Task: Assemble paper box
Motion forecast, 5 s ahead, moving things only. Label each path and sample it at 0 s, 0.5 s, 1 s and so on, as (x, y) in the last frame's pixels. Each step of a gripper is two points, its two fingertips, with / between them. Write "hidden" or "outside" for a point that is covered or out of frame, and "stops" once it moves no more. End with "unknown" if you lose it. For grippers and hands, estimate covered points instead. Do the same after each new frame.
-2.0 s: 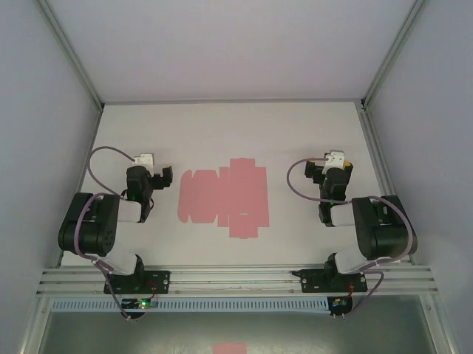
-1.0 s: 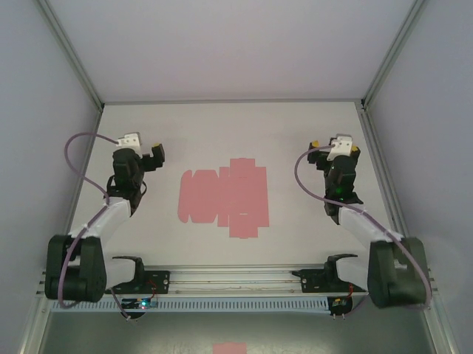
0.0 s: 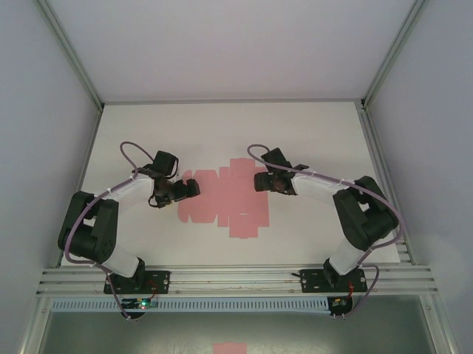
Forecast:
pink paper box blank: (226, 196) (230, 196) (232, 195) (242, 189) (244, 183) (243, 176) (240, 168) (236, 159) (230, 152) (220, 154) (225, 178)
robot's left gripper: (175, 201)/(198, 193) (183, 201)/(203, 193) (189, 200)/(205, 190) (203, 181)/(211, 175) (212, 181)/(216, 180) (213, 182)/(213, 182) (202, 181)/(202, 181) (198, 178)/(198, 178) (194, 171)/(194, 171) (192, 176)/(193, 176) (171, 196)/(191, 193)
robot's right gripper: (260, 182)/(279, 181) (257, 186)/(271, 185) (258, 186)/(270, 186) (260, 183)/(272, 184) (260, 181)/(271, 183) (270, 184)/(285, 187) (280, 182)/(289, 175) (284, 169)/(286, 167) (271, 163)/(271, 163) (268, 153)/(268, 153) (252, 163)/(252, 163)

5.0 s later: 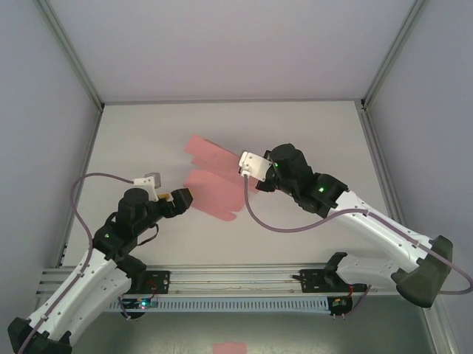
pink paper box blank: (225, 178) (233, 185) (240, 192) (239, 192) (238, 186) (231, 175) (229, 162) (231, 164) (224, 172) (223, 178) (224, 176)
robot's left gripper: (171, 196)/(191, 193) (170, 159)/(192, 170) (213, 153)/(221, 169) (220, 163)/(222, 170) (223, 154)/(223, 155) (225, 135)/(228, 136) (225, 130)/(233, 131) (149, 145)/(180, 146) (172, 166)/(195, 179) (190, 162)/(201, 174) (193, 160)/(199, 165)
robot's right gripper: (252, 163)/(252, 163) (257, 164)/(257, 164) (255, 164)/(255, 164) (255, 164)/(255, 164) (254, 158)/(254, 158) (250, 151)/(250, 151) (249, 151)/(249, 151) (257, 156)/(257, 155) (253, 161)/(253, 161) (254, 163)/(254, 163) (252, 156)/(252, 156)

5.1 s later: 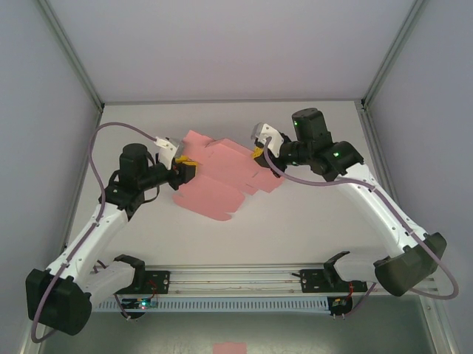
pink paper box blank: (225, 176) (225, 173) (231, 175) (233, 186) (233, 189) (236, 193) (239, 190) (240, 191) (241, 192) stops
robot's left gripper: (193, 160)/(200, 165) (198, 166)/(201, 169) (209, 169)/(211, 171) (221, 169)/(222, 169) (211, 173)/(225, 176) (166, 170)/(194, 168) (155, 173)/(180, 167) (191, 164)/(205, 173) (200, 156)/(209, 164) (209, 163)/(214, 169) (216, 168)/(216, 168)
robot's right gripper: (252, 156)/(252, 156) (252, 154)/(252, 154) (251, 154)/(251, 154) (248, 163)/(248, 163) (252, 165)/(252, 165) (246, 168)/(246, 167) (246, 168)/(246, 168) (247, 167)/(247, 167) (249, 167)/(249, 167) (250, 168)/(250, 167) (254, 167)/(254, 167)

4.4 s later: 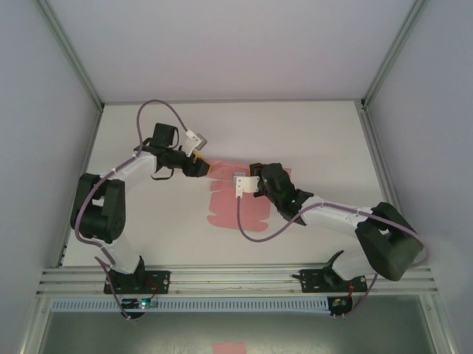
pink paper box blank: (242, 192) (243, 193) (245, 194) (247, 195) (246, 199) (246, 199) stops
robot's left gripper: (207, 161)/(213, 168) (215, 168)/(215, 168) (226, 173)/(226, 173) (228, 176)/(231, 178) (225, 189)/(231, 192) (211, 183)/(228, 191) (154, 159)/(179, 158) (209, 184)/(218, 188) (217, 195)/(225, 201) (220, 199)/(228, 204) (222, 190)/(230, 195)
robot's right gripper: (249, 167)/(249, 167) (253, 167)/(253, 167) (254, 166)/(254, 166) (254, 169)/(254, 169) (252, 178)/(252, 178) (251, 180)/(251, 180) (251, 180)/(251, 180) (253, 180)/(253, 180) stops

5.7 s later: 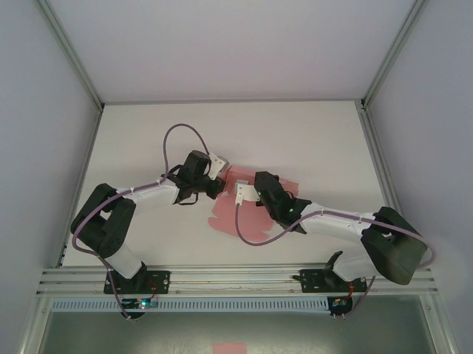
pink paper box blank: (248, 201) (248, 198) (249, 196) (250, 195) (251, 195) (252, 197) (253, 198) (253, 197) (252, 194) (251, 190) (254, 188)
robot's left gripper: (226, 184)/(227, 184) (225, 182)/(226, 182) (222, 175)/(223, 176) (220, 175)/(222, 175) (193, 163)/(212, 165) (207, 184)/(215, 186) (226, 189)/(233, 194) (232, 182)/(240, 188) (236, 174)/(244, 181) (239, 168)/(241, 169) (243, 167)/(244, 167)
robot's right gripper: (257, 178)/(258, 174) (265, 175)/(265, 173) (264, 172)/(264, 172) (263, 173)/(263, 173) (262, 171)/(262, 171) (263, 172)/(263, 172) (264, 175)/(264, 175) (268, 179)/(268, 179) (266, 175)/(266, 175) (266, 176)/(266, 176) (270, 177)/(270, 177)

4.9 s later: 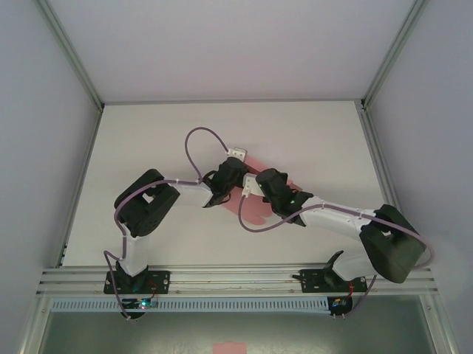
pink paper box blank: (253, 187) (256, 189) (256, 188) (250, 178) (245, 181) (243, 184) (243, 181) (248, 178) stops
robot's left gripper: (243, 166)/(243, 166) (241, 168)/(242, 168) (240, 169)/(241, 169) (231, 162)/(231, 162) (225, 160)/(226, 160) (227, 162)/(228, 162) (228, 162)/(229, 162) (230, 160)/(230, 160) (230, 158)/(230, 158) stops
robot's right gripper: (268, 177)/(268, 176) (271, 177)/(271, 177) (270, 175)/(270, 175) (259, 166)/(277, 142) (272, 156)/(298, 133) (265, 169)/(286, 146) (257, 163)/(282, 144) (263, 155)/(294, 142) (308, 162)/(343, 156) (301, 174)/(333, 166) (282, 168)/(309, 157)

